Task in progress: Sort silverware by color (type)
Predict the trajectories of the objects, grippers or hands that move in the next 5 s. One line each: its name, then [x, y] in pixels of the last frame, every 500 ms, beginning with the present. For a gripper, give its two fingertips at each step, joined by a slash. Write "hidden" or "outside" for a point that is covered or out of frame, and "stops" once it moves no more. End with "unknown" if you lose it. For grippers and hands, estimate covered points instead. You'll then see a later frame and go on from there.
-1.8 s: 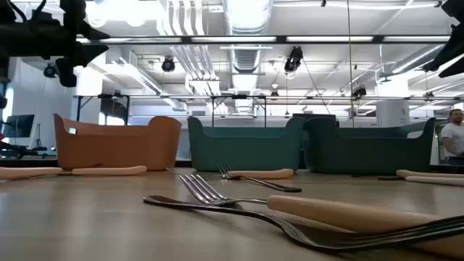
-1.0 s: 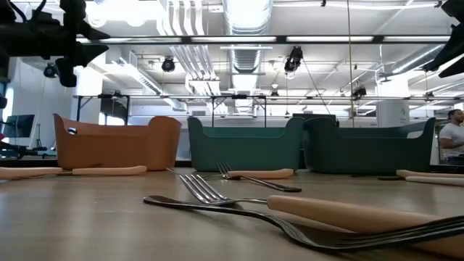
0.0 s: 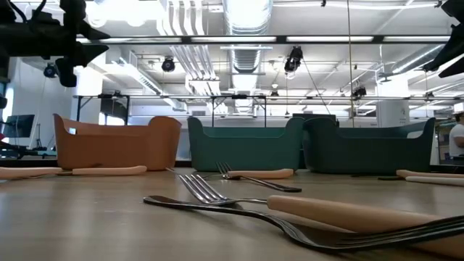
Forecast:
robot's right gripper: [427, 76]/[438, 82] [427, 75]/[437, 82] [427, 75]/[437, 82] [423, 75]/[433, 81] [391, 74]/[399, 79] [380, 72]/[387, 76] [415, 69]/[425, 72] [380, 77]/[388, 82] [384, 78]/[391, 83] [448, 124]/[451, 124] [447, 161]/[450, 162]

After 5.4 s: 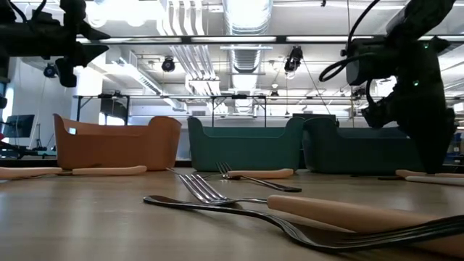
fork with wooden handle: [445, 176] [444, 175] [414, 143] [384, 111] [362, 91] [367, 109] hidden hidden hidden hidden hidden
fork with white handle: [458, 182] [451, 182] [451, 182] [451, 182] [451, 182] [451, 182] [451, 182] [452, 181] [454, 180] [455, 178] [443, 167]
robot's right gripper: [436, 175]/[439, 176] [431, 187]/[434, 186] [422, 165]/[424, 165] [346, 84]/[347, 86] [334, 85]/[335, 83] [342, 116]/[343, 112] [361, 98]/[369, 100] [414, 126]/[419, 127] [415, 164]/[415, 162] [418, 188]/[417, 184] [412, 178]/[412, 178]

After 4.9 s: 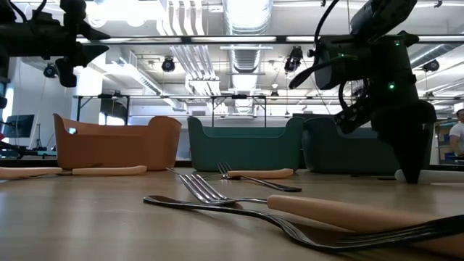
fork with white handle: [454, 177] [400, 128] [331, 127] [262, 125] hidden hidden hidden hidden hidden hidden hidden
robot's left gripper: [110, 46]/[111, 38] [110, 46]/[111, 38] [110, 46]/[111, 38] [110, 46]/[111, 38] [110, 46]/[111, 38] [110, 46]/[111, 38] [115, 43]/[115, 33] [138, 86]/[141, 77] [109, 123]/[111, 118] [122, 150]/[123, 150] [131, 172]/[132, 173]
robot's right gripper: [415, 183]/[415, 183] [328, 105]/[329, 106] [243, 48]/[244, 48] [241, 110]/[242, 110] [239, 109]/[243, 108] [243, 68]/[248, 68] [271, 40]/[276, 42] [301, 51]/[306, 52] [339, 64]/[344, 65] [345, 71]/[348, 71] [345, 71]/[348, 71]

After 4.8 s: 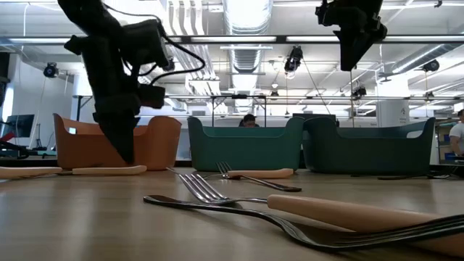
fork with wooden handle: [87, 172] [92, 172] [92, 172] [95, 172] [115, 146] [161, 96] [191, 69] [215, 65] [233, 58] [241, 53] [243, 50]
fork with wooden handle: [13, 173] [14, 173] [14, 173] [18, 173] [60, 158] [65, 165] [66, 169] stops
robot's left gripper: [132, 166]/[132, 166] [145, 161]/[146, 161] [126, 172]/[127, 173] [125, 181]/[126, 181] [150, 153]/[152, 151] [190, 92]/[193, 89] [210, 44]/[212, 40] [223, 47]/[226, 44] [240, 39]/[243, 35] [249, 33]/[252, 30] [250, 28]/[254, 25]
robot's right gripper: [345, 71]/[348, 71] [345, 71]/[348, 71] [344, 71]/[347, 71] [344, 71]/[347, 71] [344, 71]/[347, 71] [344, 71]/[347, 71] [284, 41]/[287, 44] [253, 2]/[259, 12] [243, 11]/[251, 24] [246, 12]/[254, 25] [250, 13]/[259, 25]

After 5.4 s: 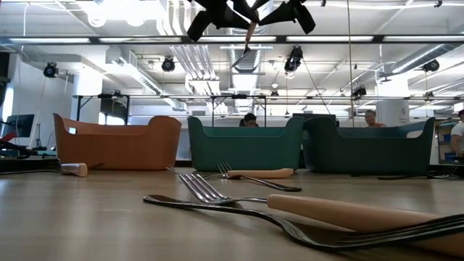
fork with wooden handle: [245, 47] [244, 46] [264, 55] [314, 79] [365, 104] hidden hidden hidden hidden hidden hidden
fork with wooden handle: [67, 169] [67, 169] [67, 169] [67, 169] [67, 169] [67, 169] [67, 169] [67, 169] [67, 169] [67, 169] [81, 142]
robot's left gripper: [254, 24]/[257, 20] [255, 21]/[258, 17] [255, 21]/[259, 16] [252, 25]/[267, 4] [246, 35]/[259, 19] [215, 65]/[227, 52] [119, 96]/[108, 93] [87, 134]/[64, 134] [97, 154]/[75, 157] [90, 175]/[68, 179] [73, 183]/[69, 183]
robot's right gripper: [251, 16]/[259, 26] [253, 20]/[256, 24] [254, 21]/[256, 24] [298, 48]/[300, 49] [334, 90]/[335, 89] [336, 85]/[342, 82] [336, 62]/[342, 63] stops

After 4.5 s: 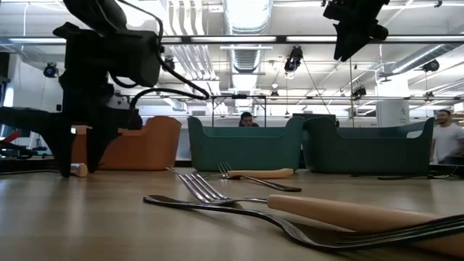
fork with wooden handle: [67, 169] [81, 142] [95, 116] [177, 60] [261, 11] [281, 14] [290, 17] [316, 37] [342, 56] [357, 87] hidden
robot's left gripper: [90, 175]/[68, 179] [73, 183]/[69, 183] [126, 122]/[123, 122] outside outside outside outside outside outside outside [200, 2]/outside
robot's right gripper: [336, 61]/[342, 62] [336, 61]/[342, 62] [341, 62]/[346, 63] [311, 46]/[315, 51] outside/[282, 7] outside/[274, 6] outside [277, 0]/[277, 4] [318, 48]/[319, 49] [351, 96]/[351, 96] [351, 105]/[355, 103]

